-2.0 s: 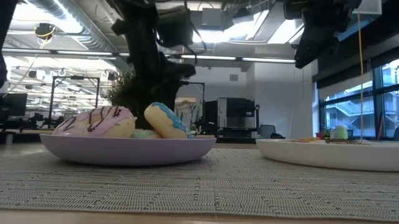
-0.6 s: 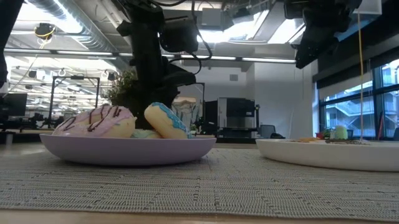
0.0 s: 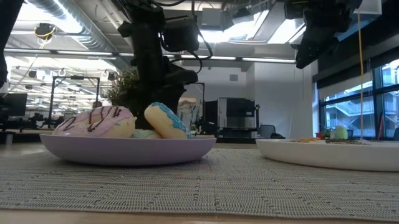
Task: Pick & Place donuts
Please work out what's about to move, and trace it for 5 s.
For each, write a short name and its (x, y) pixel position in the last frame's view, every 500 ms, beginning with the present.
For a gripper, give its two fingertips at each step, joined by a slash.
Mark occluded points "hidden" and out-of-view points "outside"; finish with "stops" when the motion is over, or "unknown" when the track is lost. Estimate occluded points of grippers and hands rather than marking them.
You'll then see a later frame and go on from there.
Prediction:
chocolate frosted donut: hidden hidden hidden hidden hidden hidden (178, 118) (174, 89) (170, 61) (164, 76) (156, 121)
purple plate: (128, 149) (128, 149) (128, 149) (128, 149) (128, 150) (127, 150) (125, 150) (125, 150) (125, 150) (123, 150) (119, 150)
pink frosted donut: (95, 126) (95, 126) (95, 126) (95, 126) (95, 126) (94, 126) (93, 126) (93, 126) (93, 126) (89, 125) (83, 124)
robot's left gripper: (157, 130)/(171, 128) (155, 131)/(170, 129) (153, 137)/(168, 135) (159, 136)/(170, 134) (164, 144)/(175, 141) (165, 146)/(171, 144) (175, 119)/(178, 117) (170, 74)/(171, 70) (164, 67)/(165, 64) (162, 93)/(163, 92) (151, 123)/(152, 123)

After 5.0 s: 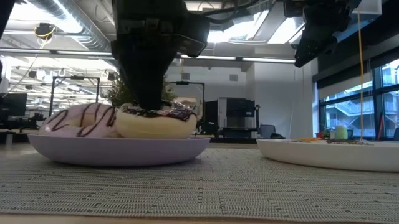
chocolate frosted donut: (156, 121) (142, 122) (141, 115) (139, 108) (140, 106) (143, 107) (147, 108) stops
purple plate: (119, 150) (110, 149) (105, 149) (99, 148) stops
pink frosted donut: (83, 124) (74, 124) stops
robot's left gripper: (151, 123)/(152, 123) (139, 125)/(141, 124) (127, 120)/(130, 118) (134, 105)/(136, 104) (135, 105)/(138, 105) (138, 105)/(141, 105) (141, 106)/(145, 105) (140, 105)/(144, 105) (142, 105)/(147, 105) (144, 104)/(149, 104) (148, 101)/(153, 101)
robot's right gripper: (297, 61)/(297, 67) (297, 61)/(297, 67) (298, 61)/(298, 67) (286, 41)/(285, 51) (223, 73)/(225, 80) (172, 72)/(175, 79) (168, 95)/(174, 100) (170, 98)/(175, 101) (182, 85)/(190, 91) (179, 82)/(184, 89) (163, 101)/(169, 106)

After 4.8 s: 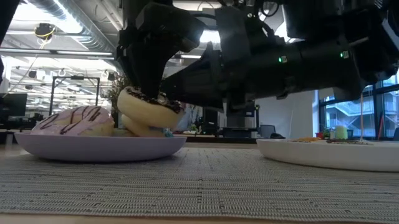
chocolate frosted donut: (150, 108) (146, 113) (145, 118) stops
robot's left gripper: (145, 104)/(150, 104) (148, 95)/(154, 93) (136, 91)/(141, 90) (151, 39)/(157, 36) outside outside outside (119, 15)/(118, 5) (105, 27)/(102, 17) (110, 52)/(109, 44) (110, 59)/(111, 53)
robot's right gripper: (163, 89)/(169, 95) (163, 107)/(169, 112) (162, 104)/(168, 109) (229, 29)/(224, 43) outside/(287, 9) outside/(285, 11) (292, 16)/(287, 26) (288, 37)/(285, 45) (296, 39)/(293, 47) (299, 39)/(296, 47) (302, 42)/(300, 49)

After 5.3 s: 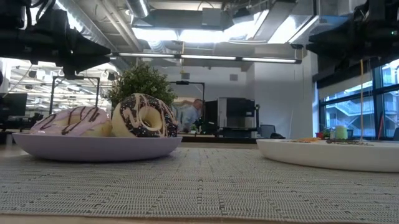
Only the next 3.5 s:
robot's right gripper: (308, 40)/(305, 47) (307, 53)/(304, 59) (309, 60)/(306, 65) stops

